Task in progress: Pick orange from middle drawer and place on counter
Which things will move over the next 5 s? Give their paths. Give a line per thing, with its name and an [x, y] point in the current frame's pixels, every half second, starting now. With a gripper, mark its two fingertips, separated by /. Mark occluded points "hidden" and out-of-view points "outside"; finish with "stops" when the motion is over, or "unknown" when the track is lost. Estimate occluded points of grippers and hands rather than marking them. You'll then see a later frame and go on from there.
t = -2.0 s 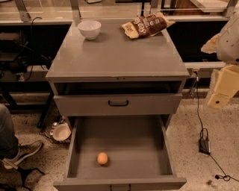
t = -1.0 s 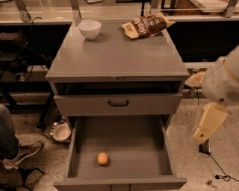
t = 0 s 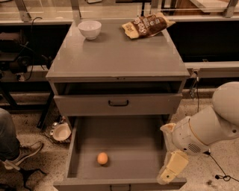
robot gripper: [161, 128]/[159, 182] [153, 129]/[149, 177] [141, 131]/[136, 172] [134, 132]/[127, 170] [134, 131]/[127, 168] [131, 128]/[122, 162] [127, 129]/[118, 161] [119, 132]/[110, 163] [110, 136]/[102, 168] [109, 137]/[102, 169] [108, 140]/[101, 171]

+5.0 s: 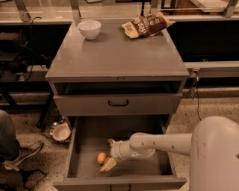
orange: [102, 159] [103, 158] [103, 157] [106, 155] [113, 151] [118, 148] [118, 146] [123, 139] [132, 126] [134, 117] [137, 107]
robot gripper: [108, 140]/[101, 171] [107, 143]/[101, 168] [105, 147]/[101, 165] [107, 148]/[103, 162] [114, 144]/[110, 158] [118, 141]/[115, 155] [119, 139]/[115, 154] [124, 132]/[120, 147] [133, 119]/[127, 134] [136, 109]/[130, 125] [139, 99]/[132, 116]

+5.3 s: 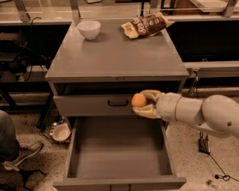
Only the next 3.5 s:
orange: [139, 101] [142, 78] [142, 62] [138, 51] [134, 49] [133, 49] stops
robot gripper: [140, 93]/[133, 109] [144, 69]/[136, 86] [144, 54]/[135, 69] [142, 45]/[132, 57] [138, 44]/[128, 54] [136, 44]/[127, 53] [136, 44]/[126, 53] [142, 44]/[125, 57]

